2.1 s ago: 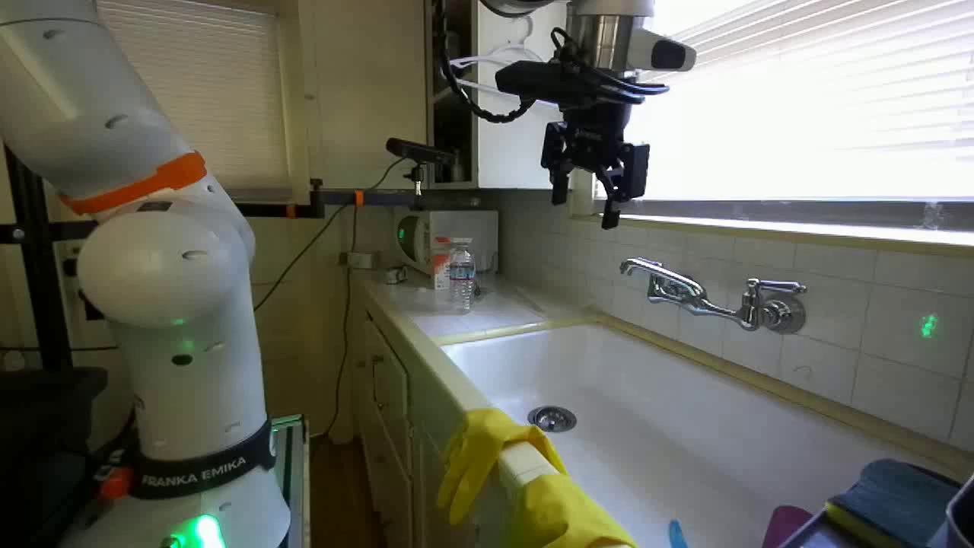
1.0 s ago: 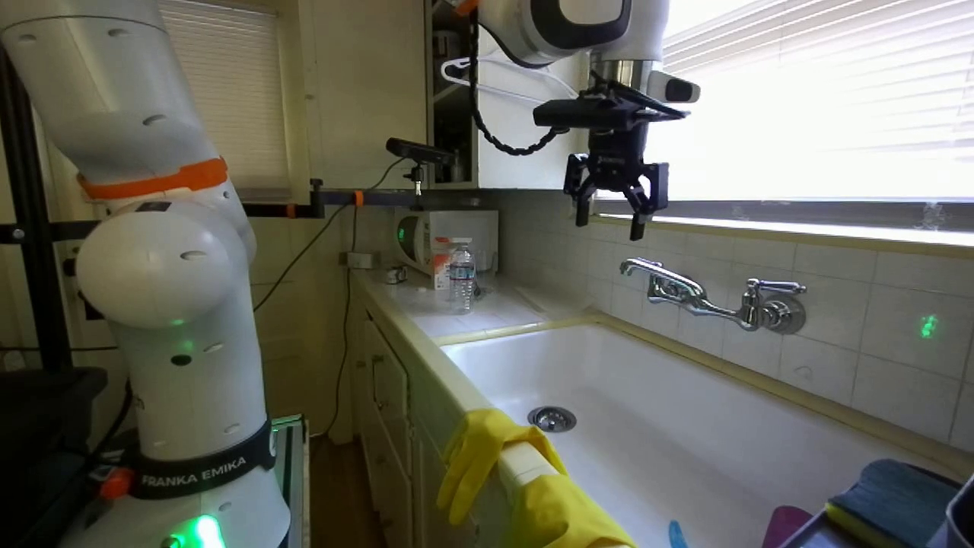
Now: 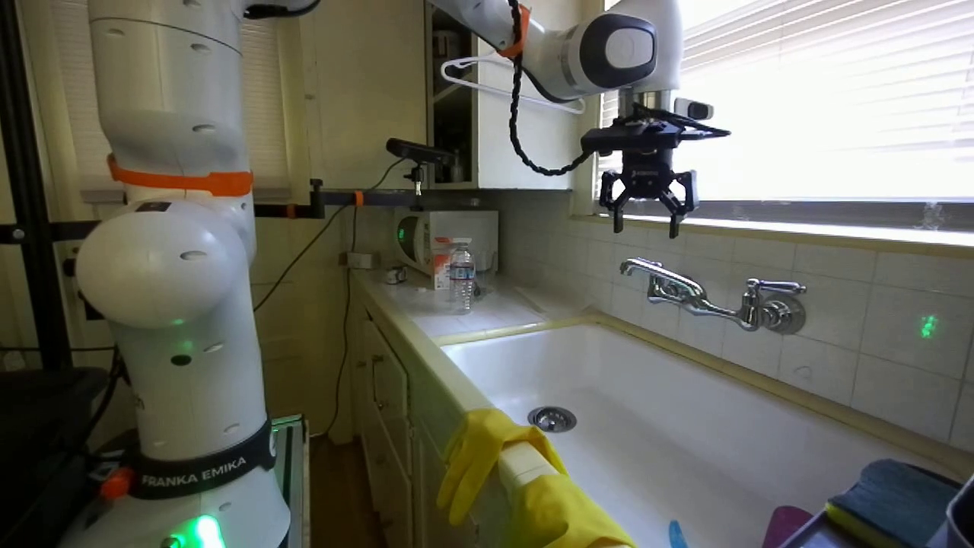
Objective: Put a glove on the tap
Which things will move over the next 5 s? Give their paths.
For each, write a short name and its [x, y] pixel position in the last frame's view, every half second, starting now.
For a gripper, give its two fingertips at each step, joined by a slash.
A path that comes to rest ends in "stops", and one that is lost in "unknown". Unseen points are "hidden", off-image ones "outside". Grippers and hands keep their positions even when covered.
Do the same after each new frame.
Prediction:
gripper: [673, 237]/[621, 233] [682, 237]/[637, 231] [671, 251]/[636, 240] [664, 255]/[631, 242] [661, 259]/[634, 244] [657, 263]/[633, 247] [653, 269]/[631, 253] [655, 276]/[634, 261] [664, 281]/[643, 266] stops

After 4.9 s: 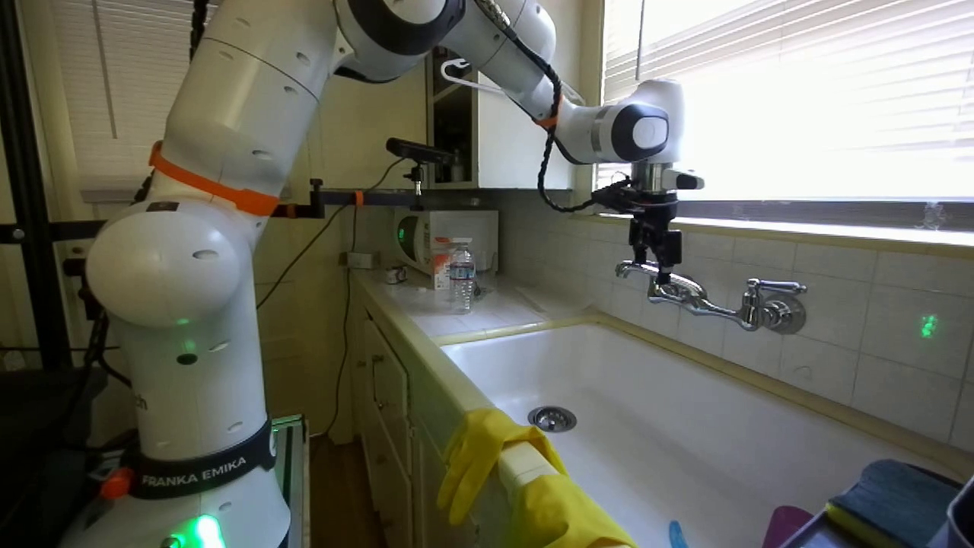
gripper: [664, 284]/[642, 270] [673, 285]/[646, 272] [676, 286]/[648, 274] [683, 290]/[653, 277] [683, 290]/[653, 276] [682, 289]/[653, 276] [684, 284]/[654, 270] [673, 280]/[639, 266] [637, 279]/[603, 262] [594, 313]/[566, 288] [580, 330]/[557, 300]

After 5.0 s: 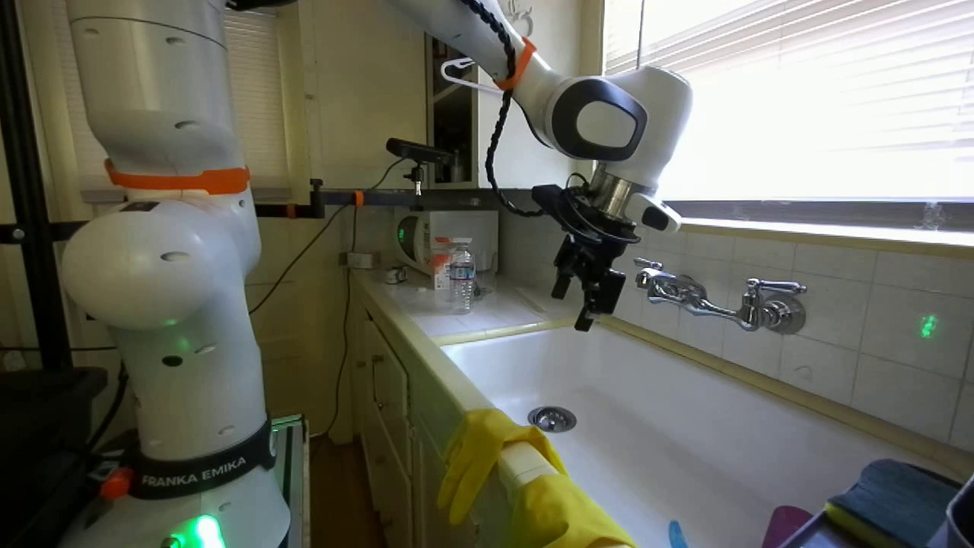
yellow rubber glove: [490, 454] [490, 454] [490, 454] [490, 454] [491, 454] [492, 455] [505, 446] [534, 423] [564, 400] [609, 359] [618, 326]
gripper: [580, 330]/[557, 300] [585, 339]/[561, 313] [572, 381]/[548, 358] [555, 416]/[533, 387] [553, 443]/[532, 411] [543, 454]/[528, 428] [542, 444]/[538, 438] [566, 416]/[566, 415] [586, 372]/[585, 371] [606, 325]/[605, 325] [613, 293]/[613, 292]

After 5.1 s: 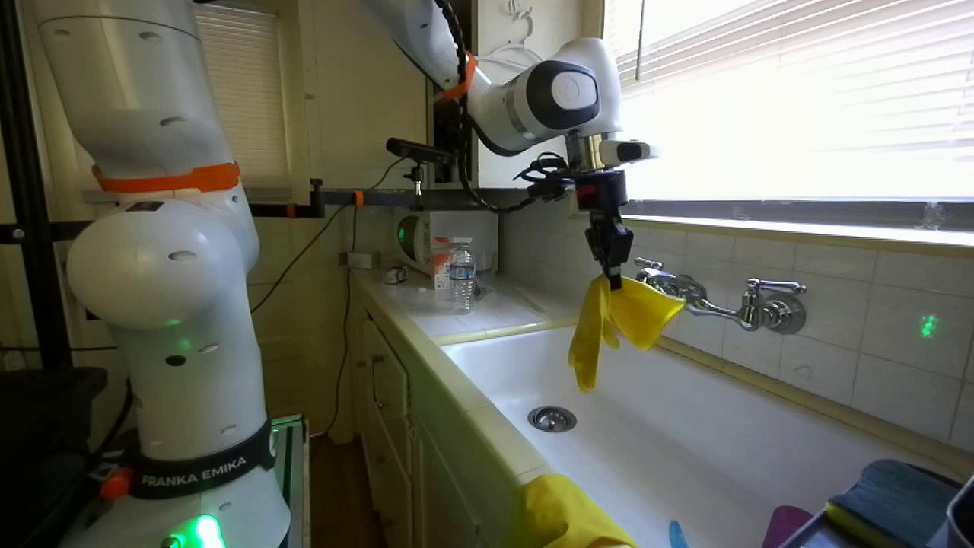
yellow rubber glove: [619, 321] [630, 299] [642, 277] [653, 260] [654, 258] [645, 280] [656, 285] [680, 284] [677, 298] [682, 303] [667, 309]
gripper: [615, 289]/[614, 289] [623, 268]/[623, 268] [634, 248]/[633, 248] [645, 228]/[645, 228] [651, 229]/[651, 228] [640, 255]/[640, 254] [659, 260]/[659, 259] [688, 258]/[688, 257] [688, 279]/[688, 278] [697, 291]/[697, 290] [693, 297]/[701, 281]

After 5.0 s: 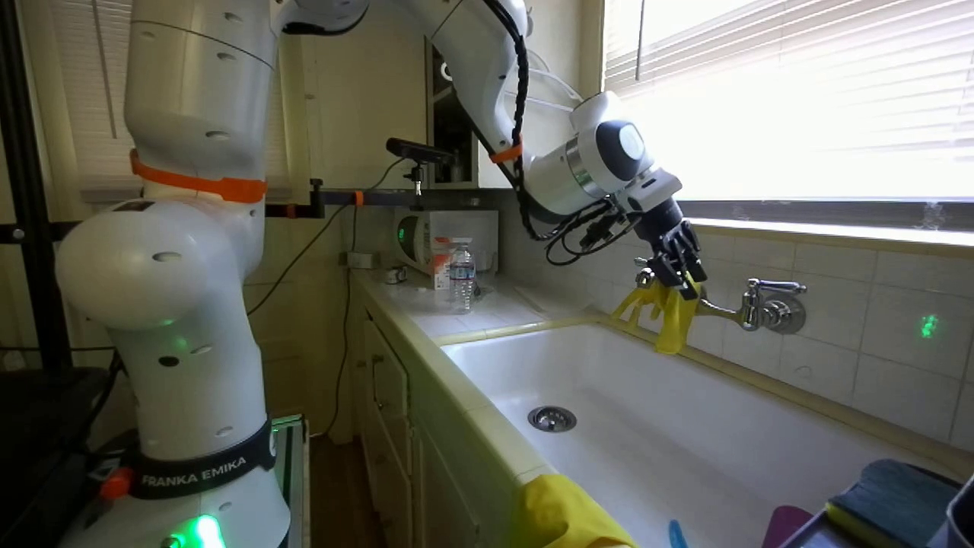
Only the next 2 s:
gripper: [693, 297]/[701, 281] [689, 293]/[702, 264] [683, 284]/[690, 257] [661, 273]/[660, 255] [630, 268]/[614, 258]

